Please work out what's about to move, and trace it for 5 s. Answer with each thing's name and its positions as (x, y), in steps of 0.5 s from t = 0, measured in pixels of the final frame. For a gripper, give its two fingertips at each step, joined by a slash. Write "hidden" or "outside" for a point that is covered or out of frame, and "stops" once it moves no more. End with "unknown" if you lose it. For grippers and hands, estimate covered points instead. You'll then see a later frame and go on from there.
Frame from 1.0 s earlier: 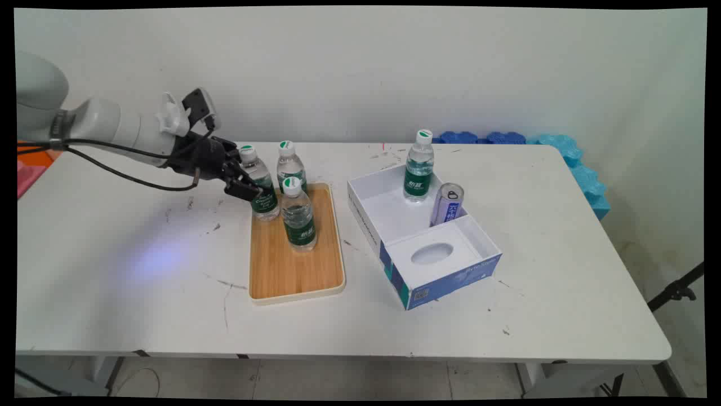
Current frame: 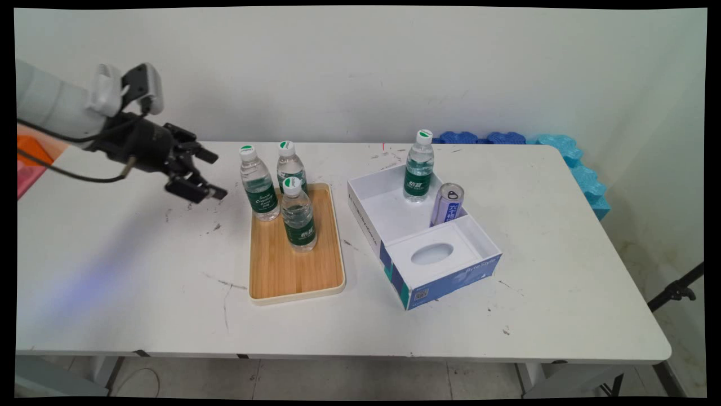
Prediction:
black two-finger gripper: (225, 194)/(217, 159) (204, 220)/(204, 179) (198, 232)/(205, 188) (217, 223)/(224, 180) (269, 184)/(275, 146) (330, 160)/(323, 124) (380, 162)/(368, 131) (417, 174)/(403, 147) (435, 176)/(422, 154) (442, 172)/(431, 155) (440, 170)/(429, 153)

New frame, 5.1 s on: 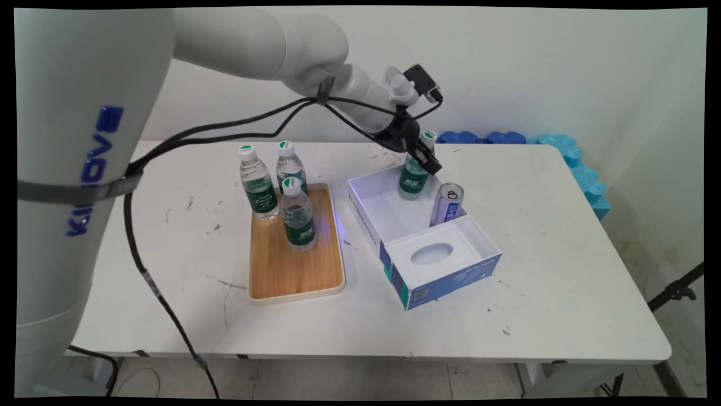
water bottle with green label: (417, 167) (418, 153) (412, 136) (398, 136) (376, 151) (340, 186) (306, 212) (288, 222) (269, 229) (260, 231) (259, 231)
black two-finger gripper: (439, 169)/(428, 152) (440, 152)/(430, 136) (434, 135)/(426, 118) (420, 132)/(415, 113) (398, 150)/(394, 129) (360, 186)/(359, 162) (324, 215)/(324, 192) (304, 227)/(305, 203) (285, 231)/(285, 208) (276, 231)/(273, 208) (275, 231)/(272, 208)

